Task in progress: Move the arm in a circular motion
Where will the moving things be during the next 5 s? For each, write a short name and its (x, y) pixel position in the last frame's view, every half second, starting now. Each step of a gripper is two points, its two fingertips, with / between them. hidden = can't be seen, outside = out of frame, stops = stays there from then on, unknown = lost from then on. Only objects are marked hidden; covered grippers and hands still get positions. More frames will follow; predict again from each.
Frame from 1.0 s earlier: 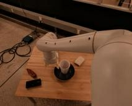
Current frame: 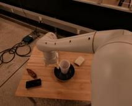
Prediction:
robot's right gripper: (46, 70)/(59, 68) (46, 70)/(59, 68) (46, 70)/(59, 68) (45, 73)/(58, 71) (57, 71)/(70, 71) (62, 61)/(74, 61) (56, 56)/(67, 55) (43, 60)/(54, 57) (37, 72)/(49, 67) (52, 76)/(65, 73) (69, 68)/(82, 68)

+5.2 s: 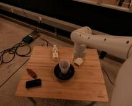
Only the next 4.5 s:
robot's right gripper: (72, 64)/(85, 63) (63, 56)/(75, 55) (49, 56)/(60, 53) (38, 66)/(49, 62) (43, 79)/(55, 74) (61, 76)/(73, 74) (69, 65)/(81, 64) (63, 56)/(74, 54) (46, 59)/(56, 55) (34, 69)/(45, 63)

